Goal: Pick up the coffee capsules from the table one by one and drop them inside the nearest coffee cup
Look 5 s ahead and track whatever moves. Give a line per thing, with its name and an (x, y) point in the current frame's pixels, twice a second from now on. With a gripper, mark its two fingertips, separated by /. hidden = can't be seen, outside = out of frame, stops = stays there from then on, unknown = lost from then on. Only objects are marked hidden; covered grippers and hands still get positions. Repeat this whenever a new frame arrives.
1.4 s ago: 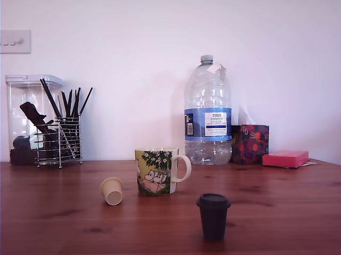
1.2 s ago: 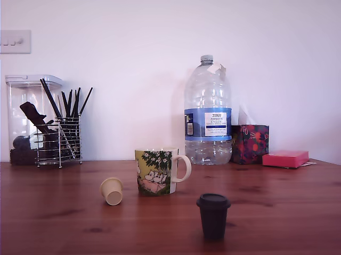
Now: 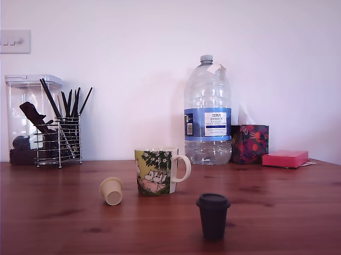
black robot gripper: outside outside (37, 137)/(35, 135) (46, 138)/(44, 137) (67, 142)/(65, 141) (85, 147)/(82, 145) (119, 159)/(114, 158) (122, 179)/(116, 175) (121, 199)/(114, 191) (119, 200)/(113, 194) (118, 201)/(113, 195)

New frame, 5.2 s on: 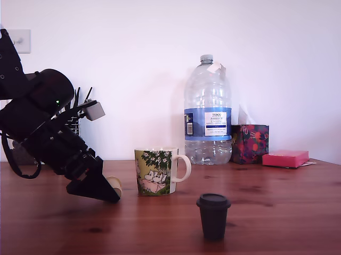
beige coffee capsule: (111, 189) (132, 131) (142, 123) (149, 135) (148, 144) hidden hidden hidden hidden hidden hidden
black robot gripper: (118, 200)/(113, 194) (139, 139)/(134, 138) (151, 129)/(142, 128) (157, 140)/(145, 139) (157, 141)/(143, 140) (152, 125)/(142, 124) (147, 105)/(141, 104) (138, 115)/(133, 114) (130, 138)/(125, 138) (140, 157)/(134, 155) (163, 191)/(152, 184)

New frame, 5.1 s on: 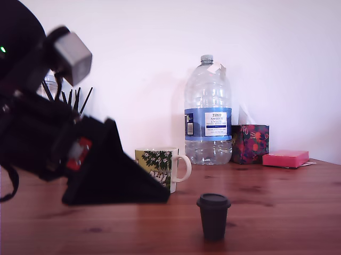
black coffee capsule: (214, 216) (214, 216) (214, 216) (211, 214) (211, 213) (211, 213) (199, 125) (157, 103) (154, 115) (156, 128) (153, 131)
black robot gripper: (168, 198)/(156, 190) (212, 221)/(189, 207) (233, 230)/(203, 213) (232, 231)/(210, 218) (228, 231)/(213, 220) (227, 231)/(214, 221) (215, 137)/(202, 136) (170, 113)/(157, 114) (165, 124)/(152, 125) (165, 138)/(152, 137) (161, 141)/(149, 140)

